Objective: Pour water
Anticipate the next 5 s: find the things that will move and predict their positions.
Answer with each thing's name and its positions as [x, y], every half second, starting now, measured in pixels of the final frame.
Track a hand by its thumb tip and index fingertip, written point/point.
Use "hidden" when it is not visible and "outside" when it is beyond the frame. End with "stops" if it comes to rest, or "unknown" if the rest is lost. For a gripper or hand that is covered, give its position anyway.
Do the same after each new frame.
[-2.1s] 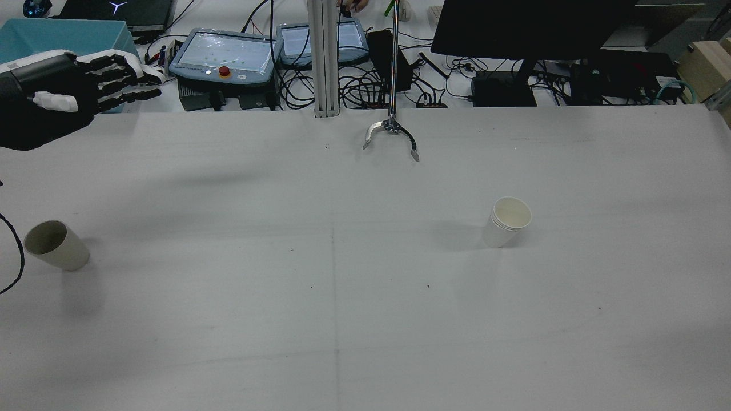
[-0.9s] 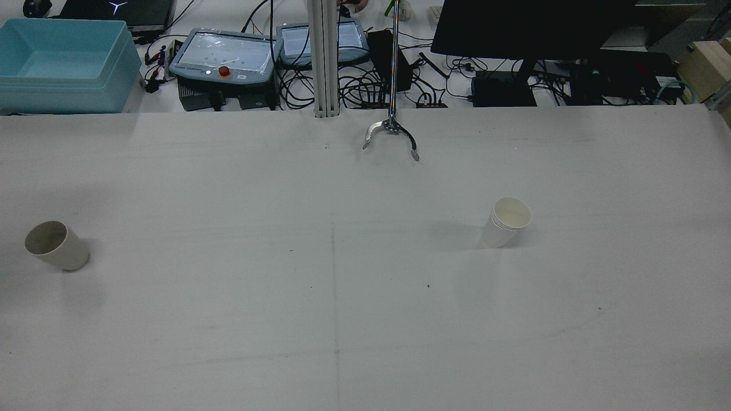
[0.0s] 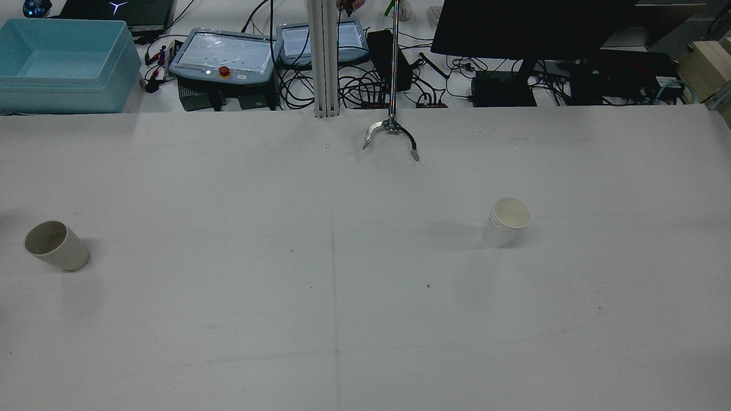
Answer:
left robot hand: outside outside outside [31, 271]/[78, 163] [31, 268]/[74, 163] [19, 271]/[50, 161] [30, 276]/[51, 165] [40, 279]/[63, 171] [47, 283]/[74, 177] [54, 286]/[85, 184] [57, 289]/[89, 187]

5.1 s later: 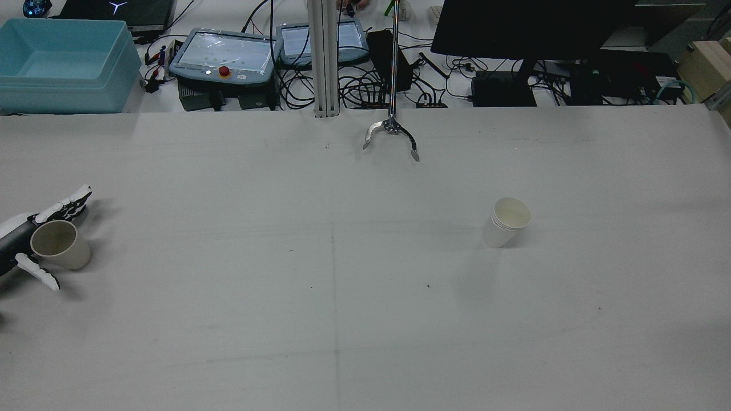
beige cup: [61, 244] [61, 244] [55, 243] [43, 230] [23, 207] [17, 187] [14, 183] stops
left robot hand: [57, 289]/[89, 187] [59, 286]/[96, 201] [73, 268]/[96, 213] [62, 249]/[85, 199] [42, 219]/[63, 171] [23, 190]/[45, 162] [12, 185]/[31, 159] [17, 189]/[27, 158] [26, 199]/[23, 157] [27, 200]/[20, 156] [24, 194]/[21, 155]

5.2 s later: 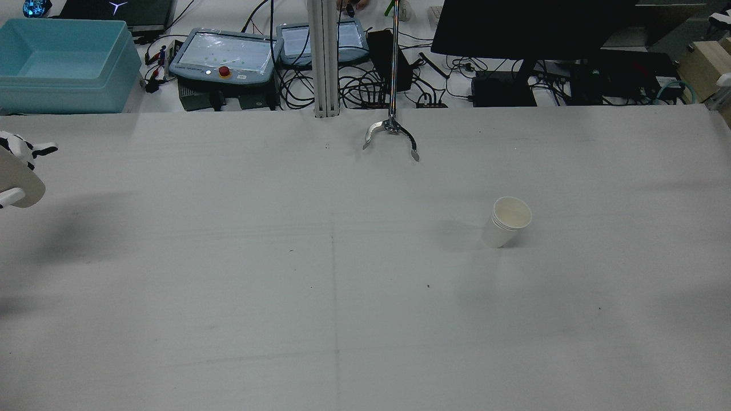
left robot hand: [23, 192]/[22, 154] [19, 188]/[21, 153] [1, 186]/[5, 150] [0, 183]/[1, 147] [0, 182]/[0, 145] [0, 182]/[0, 145] [0, 182]/[0, 144] [0, 183]/[0, 145] [0, 184]/[0, 146] outside outside
right robot hand: [718, 81]/[728, 14] [644, 139]/[661, 74] [573, 186]/[588, 120] [542, 213]/[555, 144] [528, 226]/[537, 157] [518, 235]/[523, 168] [508, 244]/[509, 178] [498, 242]/[499, 185] [488, 238]/[488, 191] [478, 230]/[481, 195] [475, 223]/[477, 196]

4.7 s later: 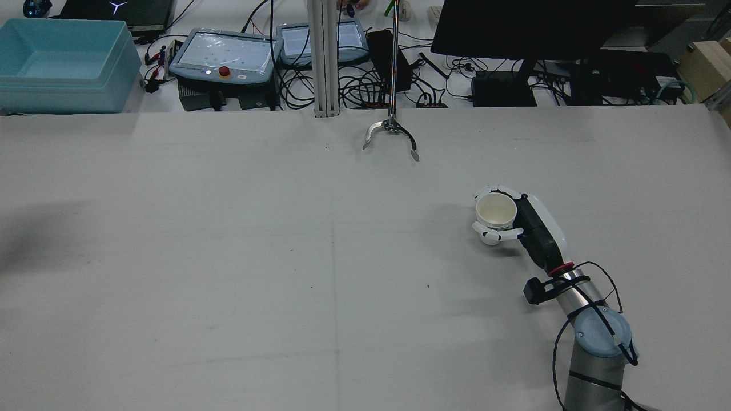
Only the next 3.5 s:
beige cup: hidden hidden [6, 167] [79, 100] [109, 83] [130, 77] [216, 121] [273, 145]
white stacked paper cups: [495, 218] [496, 214] [517, 178] [554, 124] [574, 111] [590, 99] [599, 89] [593, 84]
left robot hand: outside outside [0, 174]/[11, 139] [101, 116]/[110, 82] [131, 99]/[138, 65] [152, 93]/[158, 62] [235, 139]/[242, 103] [292, 168]/[297, 126]
right robot hand: [474, 226]/[477, 196] [475, 221]/[477, 195] [501, 189]/[499, 161] [534, 129]/[534, 106] [549, 108]/[558, 79] [563, 92]/[578, 61] [572, 83]/[586, 51] [565, 80]/[580, 45]

